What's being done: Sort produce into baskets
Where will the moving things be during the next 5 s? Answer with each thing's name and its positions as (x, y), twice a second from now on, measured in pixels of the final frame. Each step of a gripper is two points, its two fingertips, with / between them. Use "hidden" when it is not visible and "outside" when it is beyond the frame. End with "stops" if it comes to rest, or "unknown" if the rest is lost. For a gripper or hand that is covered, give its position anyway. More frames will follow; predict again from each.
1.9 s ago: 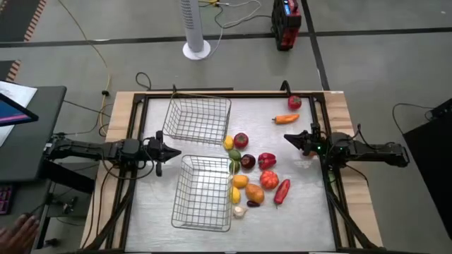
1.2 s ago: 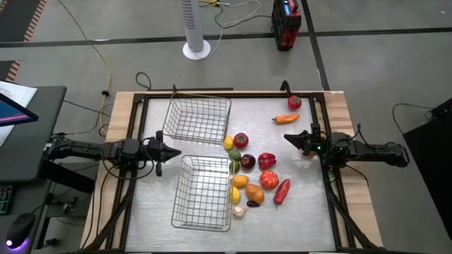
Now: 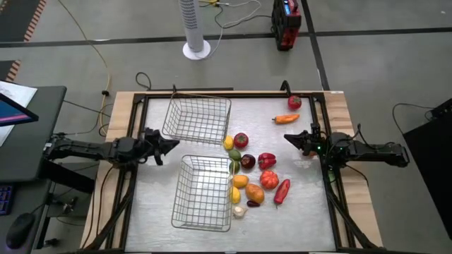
robot's left gripper: (180, 142)/(180, 142) (176, 132)/(176, 132) (175, 130)/(175, 130) (173, 127)/(173, 127) (173, 127)/(173, 127) (179, 125)/(179, 125) (224, 140)/(224, 141) (243, 151)/(244, 154) (241, 144)/(241, 147) (244, 137)/(245, 148) (243, 135)/(243, 145)
robot's right gripper: (284, 136)/(284, 136) (287, 129)/(286, 128) (287, 127)/(287, 128) (286, 133)/(285, 133) (280, 130)/(281, 129) (267, 138)/(268, 136) (273, 141)/(275, 136) (276, 146)/(279, 140) (272, 146)/(274, 139) (269, 145)/(272, 139) (268, 144)/(272, 137)

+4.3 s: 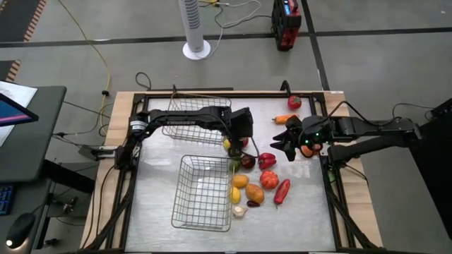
red pomegranate: (241, 140) (241, 140) (241, 140) (241, 140) (241, 140) (244, 137) (246, 133) (241, 128) (225, 122) (211, 124) (197, 127)
robot's left gripper: (244, 137)/(244, 145) (244, 135)/(244, 147) (243, 131)/(244, 140) (244, 131)/(245, 137) (244, 136)/(245, 141) (244, 139)/(244, 139) (249, 135)/(249, 135) (246, 121)/(246, 121) (224, 106)/(224, 106) (209, 113)/(210, 115) (208, 109)/(211, 119)
robot's right gripper: (269, 145)/(273, 139) (268, 144)/(272, 137) (268, 143)/(272, 137) (268, 143)/(271, 136) (267, 141)/(270, 135) (267, 141)/(270, 135) (267, 141)/(270, 135) (271, 136)/(274, 130) (266, 135)/(270, 128) (264, 136)/(267, 129) (262, 145)/(265, 137)

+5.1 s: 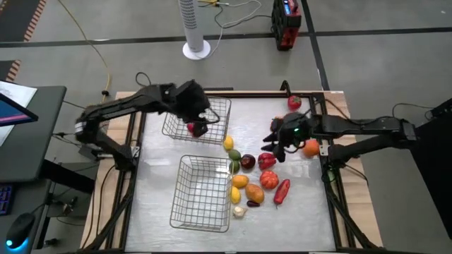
dark purple fruit: (248, 162) (248, 162) (248, 162) (248, 162) (248, 162) (242, 144) (224, 129) (210, 124) (209, 118) stops
robot's left gripper: (205, 114)/(209, 123) (187, 120)/(193, 124) (179, 119)/(185, 123) (180, 118)/(186, 123) (182, 122)/(187, 128) (179, 119)/(184, 124) stops
robot's right gripper: (261, 149)/(263, 141) (241, 148)/(246, 136) (244, 158)/(246, 145) (247, 169)/(246, 152) (246, 171)/(245, 157) (243, 151)/(244, 137) (216, 117)/(222, 104) (215, 123)/(219, 108) (234, 134)/(238, 118) (234, 159)/(236, 144) (233, 164)/(235, 153)

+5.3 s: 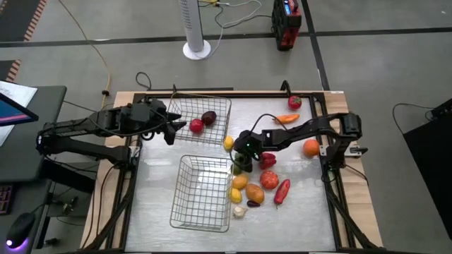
light green lime: (240, 157) (245, 137) (222, 114) (210, 119) (201, 132) (197, 137) stops
orange pepper: (286, 119) (286, 119) hidden hidden hidden hidden (286, 119) (286, 119) (282, 121) (275, 124) (268, 127)
robot's right gripper: (235, 160)/(237, 150) (238, 138)/(240, 130) (215, 109)/(219, 101) (212, 116)/(217, 103) (231, 134)/(234, 122) (255, 135)/(259, 123) (275, 124)/(279, 113) (272, 125)/(273, 114) (271, 128)/(272, 117) (275, 124)/(275, 121) (260, 123)/(260, 122)

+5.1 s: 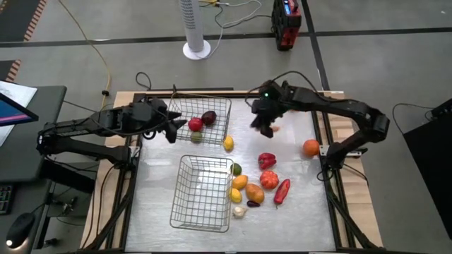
orange pepper: (267, 128) (245, 146) (223, 164) (212, 192) (213, 199) stops
red bell pepper: (267, 161) (267, 161) (267, 161) (267, 161) (267, 161) (267, 161) (267, 163) (263, 161) (247, 139) (220, 120) (220, 148)
robot's left gripper: (182, 115)/(187, 121) (184, 113)/(189, 118) (181, 105)/(187, 110) (184, 111)/(190, 117) (185, 112)/(191, 118) (186, 114)/(191, 121) (186, 115)/(191, 123) (183, 115)/(188, 123) (181, 116)/(187, 121) (183, 119)/(187, 123) (183, 120)/(187, 124)
robot's right gripper: (250, 128)/(250, 127) (225, 154)/(224, 152) (213, 163)/(212, 160) (222, 167)/(218, 153) (252, 159)/(251, 147) (267, 169)/(265, 155) (271, 168)/(267, 153) (267, 164)/(264, 152) (250, 144)/(250, 132) (225, 130)/(225, 116) (228, 155)/(222, 142)

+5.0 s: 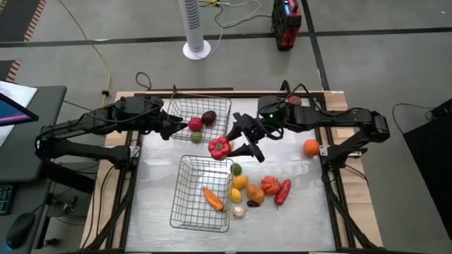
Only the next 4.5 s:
orange pepper: (213, 199) (212, 205) (210, 211) stops
red bell pepper: (220, 148) (218, 160) (216, 172) (214, 178) stops
dark green lime: (236, 169) (236, 169) (236, 169) (236, 169) (236, 169) (237, 169) (236, 163) (228, 132) (216, 132) (207, 138)
robot's left gripper: (183, 120)/(187, 124) (183, 120)/(187, 125) (183, 119)/(187, 124) (182, 116)/(187, 121) stops
robot's right gripper: (228, 155)/(222, 142) (225, 171)/(219, 157) (234, 169)/(227, 151) (250, 166)/(247, 152) (241, 171)/(239, 158) (236, 174)/(235, 161) (239, 169)/(238, 159) (230, 137)/(232, 126) (212, 132)/(214, 119) (231, 132)/(234, 117)

